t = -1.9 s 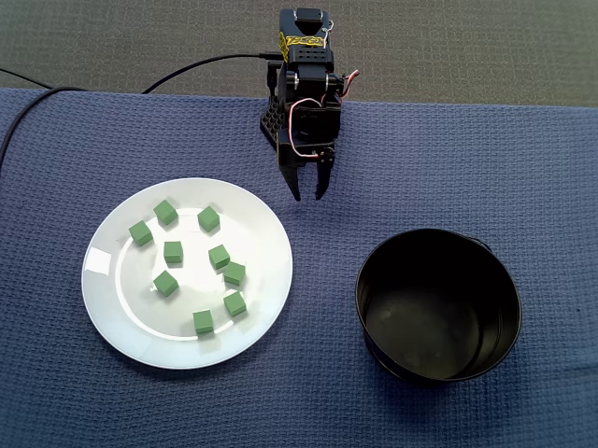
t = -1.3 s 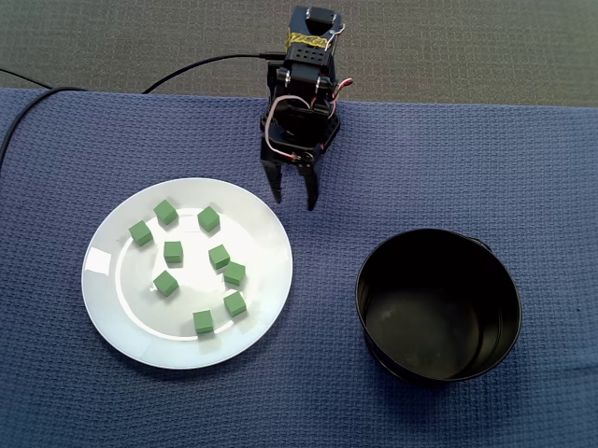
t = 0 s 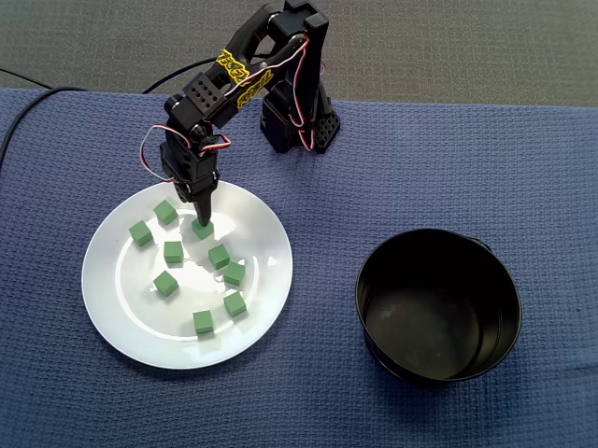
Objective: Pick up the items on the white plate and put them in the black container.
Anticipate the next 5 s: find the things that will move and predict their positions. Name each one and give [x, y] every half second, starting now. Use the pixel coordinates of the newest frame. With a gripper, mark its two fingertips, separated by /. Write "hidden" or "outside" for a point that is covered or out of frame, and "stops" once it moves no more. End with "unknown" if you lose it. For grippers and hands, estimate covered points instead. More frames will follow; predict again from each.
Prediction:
green cube: [203, 228] [209, 230] [211, 231] [211, 231] [211, 231] [205, 227] [263, 238] [382, 285] [381, 318] [376, 319] [376, 319]
gripper: [181, 203]/[189, 217] [190, 205]/[199, 220] [185, 210]/[195, 226] [190, 217]/[201, 233] [198, 222]/[208, 235] [196, 223]/[198, 225] [276, 225]/[278, 226] [377, 287]/[381, 288] [368, 288]/[392, 294] [186, 229]/[192, 246] [212, 227]/[210, 245]

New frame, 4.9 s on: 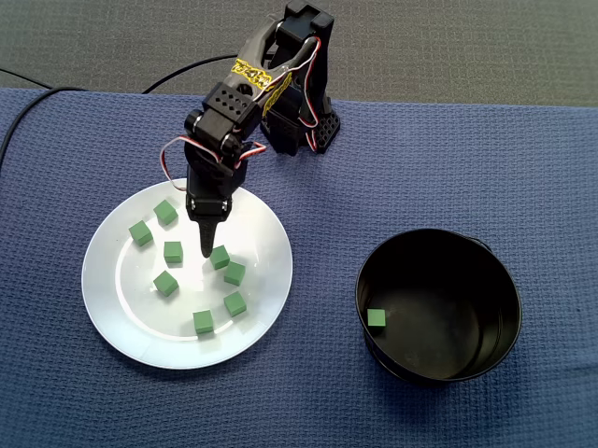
green cube: [219, 257] [219, 257] [219, 257] [208, 249] [318, 249] [393, 278] [385, 298] [381, 301] stops
gripper: [206, 225]/[203, 242] [213, 236]/[211, 253] [218, 246]/[217, 253] [211, 243]/[210, 246] [341, 240]/[344, 241] [384, 271]/[388, 271] [329, 260]/[357, 267] [206, 248]/[221, 260] [202, 263]/[217, 274] [217, 270]/[233, 280] [219, 276]/[234, 285]

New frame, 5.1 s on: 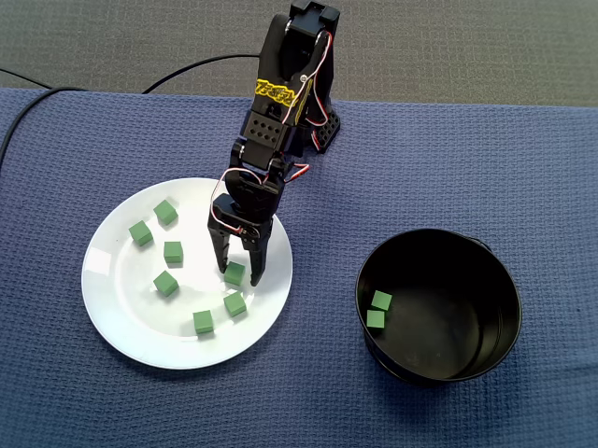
green cube: [235, 273] [232, 273] [243, 264] [341, 305] [439, 345] stops
gripper: [219, 276]/[233, 284] [221, 275]/[223, 277] [231, 267]/[234, 268] [406, 309]/[410, 308] [387, 306]/[411, 309] [203, 209]/[206, 225] [183, 185]/[185, 202] [163, 187]/[169, 206] [161, 197]/[169, 216] [159, 202]/[167, 221] [155, 207]/[160, 219]

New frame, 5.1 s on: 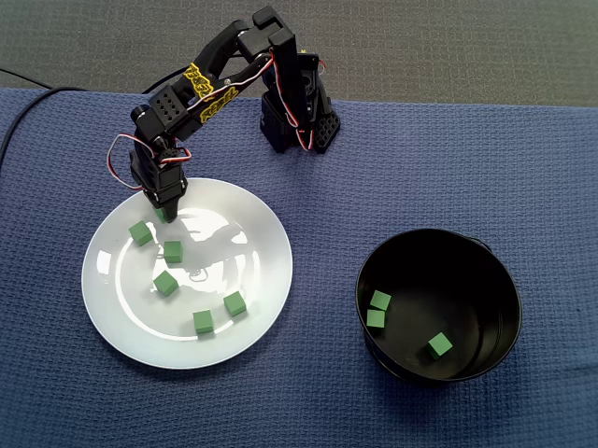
green cube: [164, 211] [144, 217] [391, 303] [408, 315] [422, 325] stops
green cube: [235, 303] [235, 303] [235, 303] [235, 303] [235, 303] [235, 303] [235, 303] [235, 303] [233, 299] [211, 288] [390, 281]
gripper: [154, 207]/[156, 212] [137, 214]/[138, 217] [378, 308]/[381, 309] [405, 317]/[420, 325] [288, 270]/[303, 293] [198, 275]/[196, 303] [220, 275]/[227, 299] [223, 283]/[232, 306] [223, 290]/[225, 295] [206, 284]/[206, 287] [414, 263]/[417, 263]

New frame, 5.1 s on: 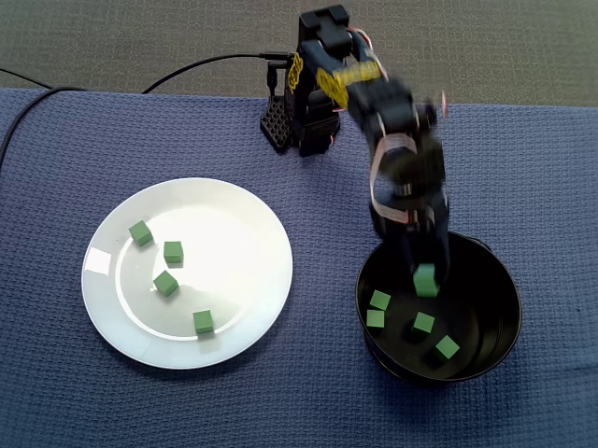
green cube: [426, 280] [410, 351] [407, 356] stops
green cube: [203, 322] [203, 322] [203, 322] [203, 322] [203, 322] [203, 322] [202, 321] [199, 315] [289, 317] [379, 319] [469, 320]
gripper: [416, 285]/[420, 286] [375, 288]/[402, 296] [159, 262]/[167, 284] [201, 283]/[199, 307] [203, 303]/[202, 326] [195, 306]/[195, 325] [201, 310]/[201, 319] [198, 308]/[198, 311] [399, 236]/[402, 236] [424, 278]/[430, 280] [293, 251]/[306, 266]

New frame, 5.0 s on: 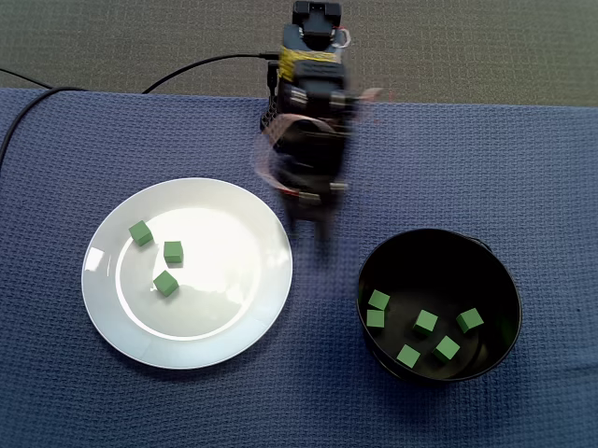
green cube: [173, 252] [173, 252] [173, 252] [173, 252] [173, 252] [174, 252] [374, 232] [430, 270] [428, 287] stops
gripper: [293, 251]/[306, 266] [183, 214]/[172, 233] [171, 221]/[164, 239] [170, 234]/[166, 251] [169, 241]/[168, 248] [170, 244]/[170, 247] [368, 234]/[371, 235] [423, 270]/[428, 272] [325, 245]/[346, 262] [154, 241]/[140, 262] [167, 251]/[149, 268]

